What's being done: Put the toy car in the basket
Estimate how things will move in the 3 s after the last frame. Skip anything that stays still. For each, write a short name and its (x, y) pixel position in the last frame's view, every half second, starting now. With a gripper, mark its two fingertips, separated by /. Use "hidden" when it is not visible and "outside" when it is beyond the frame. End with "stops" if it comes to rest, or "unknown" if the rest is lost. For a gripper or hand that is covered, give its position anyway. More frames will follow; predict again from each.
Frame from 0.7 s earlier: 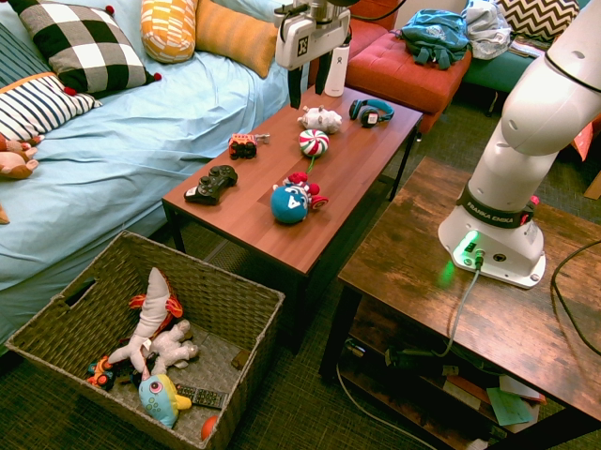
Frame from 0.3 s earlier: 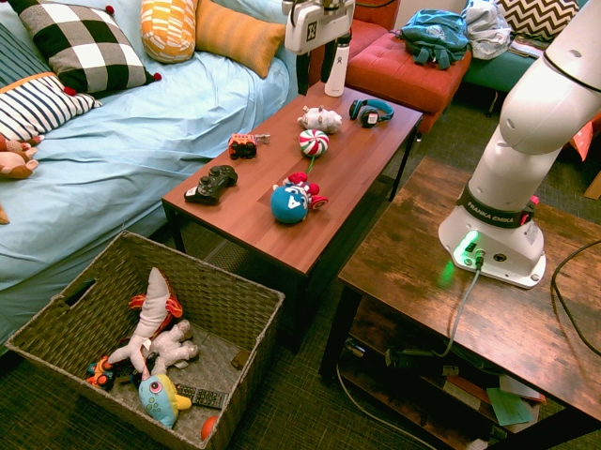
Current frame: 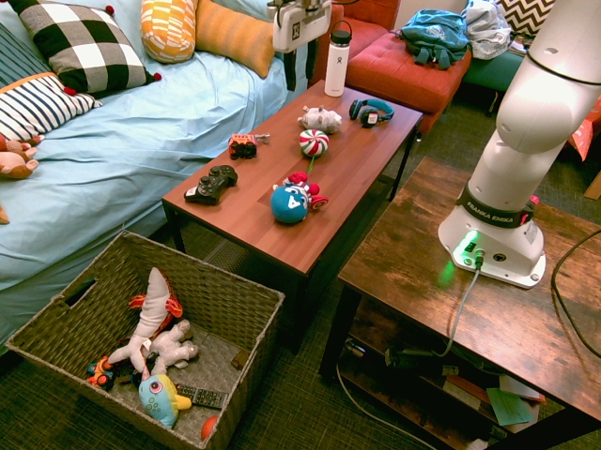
orange toy truck: (244, 145) (244, 145) (244, 145) (241, 142) (245, 138) (233, 124) (204, 189)
robot gripper: (291, 90)/(309, 78) (268, 124)/(278, 111) (253, 144)/(258, 132) (244, 152)/(248, 139) (242, 146)/(245, 135) (227, 128)/(230, 119) (194, 196)/(198, 182)

